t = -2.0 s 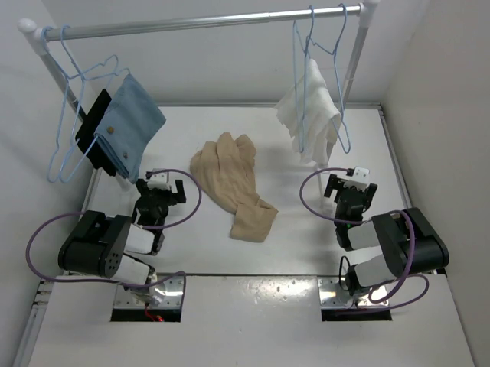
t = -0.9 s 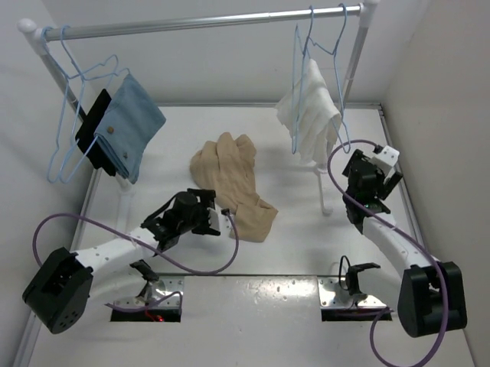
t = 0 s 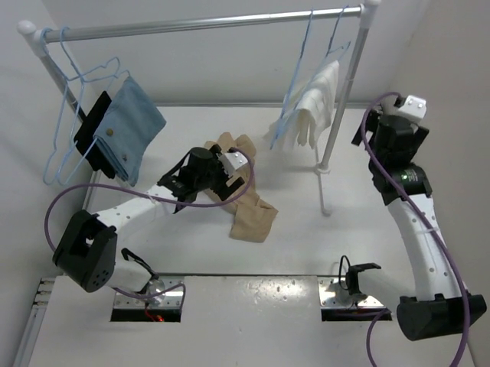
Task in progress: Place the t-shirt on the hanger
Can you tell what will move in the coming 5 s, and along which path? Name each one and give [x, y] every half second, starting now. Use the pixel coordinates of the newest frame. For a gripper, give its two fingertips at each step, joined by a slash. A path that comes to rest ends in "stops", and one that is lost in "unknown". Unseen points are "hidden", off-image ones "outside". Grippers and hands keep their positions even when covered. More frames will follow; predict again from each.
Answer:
light blue wire hanger: [293, 85] [297, 80] [296, 83] [304, 79] [303, 75] [303, 72] [306, 68] [304, 64] [290, 87] [282, 143] [289, 151]
robot's left gripper: [221, 163]/[236, 185] [214, 170]/[232, 189] [211, 175]/[229, 194] [209, 177]/[227, 196] [207, 176]/[225, 195] [205, 179]/[223, 197] [203, 179]/[222, 197] [203, 180]/[222, 198] [204, 181]/[224, 197] [230, 186]/[245, 205] [232, 201]/[231, 211]
robot's right gripper: [366, 130]/[400, 142] [361, 69]/[396, 69] [315, 55]/[334, 48] [304, 54]/[320, 55] [303, 60]/[320, 61] [302, 65]/[309, 65] [300, 67]/[301, 67] [298, 62]/[299, 61] [285, 92]/[286, 91] [273, 138]/[273, 138] [279, 148]/[280, 147]

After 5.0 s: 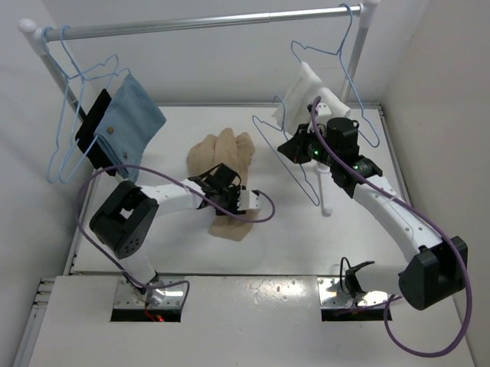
tan t-shirt: [225, 180] [218, 194] [215, 200] [216, 201] [217, 201] [212, 199] stops
light blue wire hanger: [289, 151] [289, 153] [291, 154] [295, 155] [296, 158] [283, 177] [280, 184] [287, 189] [291, 189] [291, 191] [285, 194]
robot's left gripper: [231, 201]/[231, 211] [216, 209]/[210, 233] [226, 179]/[233, 197] [226, 186]/[226, 186] [213, 174]/[213, 174] [168, 183]/[168, 183] [163, 171]/[183, 186] [214, 168]/[220, 179] [220, 164]/[224, 171] [224, 171]/[224, 171] [231, 156]/[231, 156]
robot's right gripper: [279, 148]/[280, 147] [278, 148]/[278, 148] [282, 150]/[282, 150] [287, 149]/[287, 148] [286, 153]/[286, 152] [273, 175]/[274, 175] [270, 185]/[270, 185] [277, 186]/[277, 186] [282, 184]/[282, 184] [281, 186]/[282, 185] [276, 195]/[276, 194]

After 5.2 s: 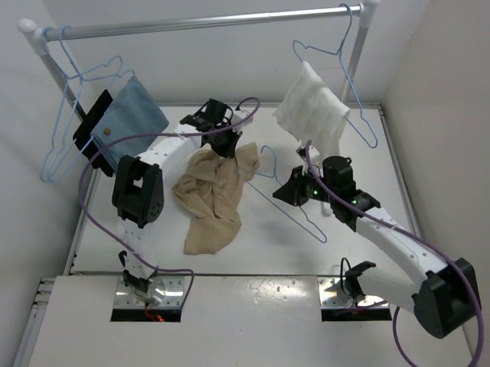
light blue wire hanger: [282, 195] [275, 184] [271, 179] [266, 178] [261, 177] [262, 181] [260, 187] [250, 187] [242, 186] [244, 190] [242, 190]
robot's left gripper: [234, 156]/[234, 156] [235, 156]/[238, 159] [228, 169]/[236, 174] [231, 180]/[231, 180] [238, 170]/[238, 170] [237, 164]/[237, 164] [239, 187]/[239, 187] [229, 188]/[235, 197] [206, 150]/[218, 172] [226, 140]/[224, 165] [225, 152]/[218, 169]
robot's right gripper: [273, 194]/[273, 194] [271, 180]/[272, 180] [269, 179]/[269, 180] [259, 173]/[259, 174] [255, 174]/[255, 174] [259, 180]/[260, 180] [255, 187]/[256, 187] [240, 173]/[241, 173] [239, 183]/[240, 183] [236, 187]/[237, 187] [237, 190]/[237, 190]

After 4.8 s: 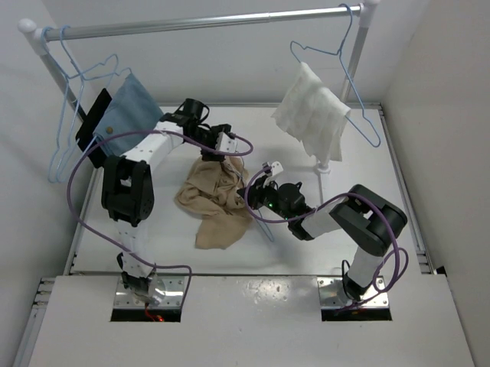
tan t-shirt: [217, 201] [214, 202] [213, 203] [211, 204] [211, 199] [211, 206] [209, 212] [208, 211] [208, 210] [211, 213] [205, 210]
light blue wire hanger: [243, 189] [240, 192] [240, 192] [239, 191] [238, 167] [233, 173] [223, 179] [222, 179] [217, 177] [213, 188] [206, 195]
robot's left gripper: [229, 142]/[225, 160] [224, 160]/[215, 175] [223, 170]/[220, 175] [220, 178]/[220, 179] [223, 160]/[222, 161] [211, 174]/[211, 175] [205, 187]/[206, 188] [205, 187]/[206, 188] [202, 188]/[202, 189] [192, 193]/[192, 194] [183, 194]/[183, 195]
robot's right gripper: [238, 190]/[238, 190] [234, 186]/[234, 185] [232, 187]/[233, 187] [230, 188]/[231, 187] [232, 158]/[250, 150] [245, 172]/[260, 168] [233, 211]/[243, 209] [232, 216]/[241, 214] [244, 213]/[244, 213] [272, 204]/[272, 204] [293, 206]/[294, 206]

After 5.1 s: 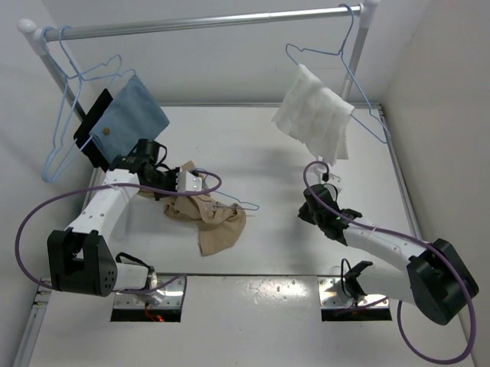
tan t-shirt: [204, 209] [204, 209] [204, 210] [204, 211] [205, 211] [209, 212] [214, 214] [219, 213] [227, 215] [237, 224] [245, 231]
light blue wire hanger: [204, 196] [205, 191] [206, 188] [206, 188] [207, 189] [210, 192] [213, 198] [216, 201] [226, 205] [238, 212] [244, 217]
robot's left gripper: [179, 193]/[179, 194] [181, 193]/[181, 194] [184, 198]/[184, 199] [184, 197]/[184, 198] [184, 197]/[184, 198] [188, 201]/[189, 202] [189, 205]/[189, 206] [187, 203]/[187, 204] [205, 203]/[204, 204] [217, 202]/[216, 203] [225, 200]/[225, 201]
robot's right gripper: [300, 209]/[301, 210] [269, 202]/[285, 202] [213, 196]/[232, 195] [215, 209]/[230, 207] [227, 213]/[228, 213] [261, 210]/[262, 210] [276, 205]/[276, 205] [278, 199]/[279, 199] [265, 203]/[269, 201] [262, 197]/[276, 183] [249, 210]/[258, 196]

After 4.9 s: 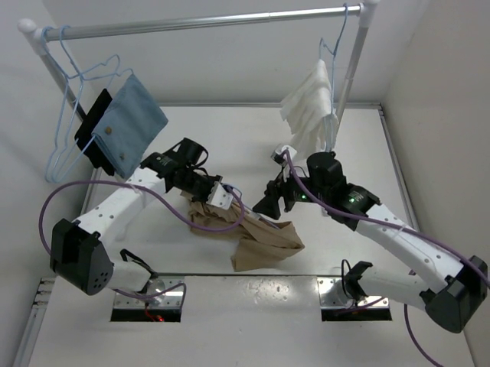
tan t-shirt: [245, 231] [245, 230] [243, 228] [243, 228] [252, 226] [260, 228] [265, 230] [270, 228] [265, 220] [253, 185] [248, 163]
light blue wire hanger: [243, 217] [246, 214] [253, 206] [253, 204] [262, 205] [270, 208] [274, 207] [279, 203] [273, 189] [257, 142] [256, 105]
robot's left gripper: [225, 200]/[225, 201] [223, 199]/[223, 200] [206, 167]/[204, 195] [201, 164]/[205, 191] [205, 174]/[205, 174] [209, 151]/[211, 179] [221, 181]/[221, 181] [205, 177]/[205, 177] [201, 161]/[200, 182] [181, 143]/[191, 169] [182, 156]/[194, 181]
robot's right gripper: [253, 208]/[263, 193] [240, 209]/[241, 208] [254, 204]/[254, 203] [251, 199]/[252, 199] [262, 205]/[262, 204] [272, 205]/[273, 204] [274, 205]/[275, 205] [284, 200]/[284, 200] [278, 189]/[278, 188] [251, 140]/[252, 139] [255, 86]/[256, 85]

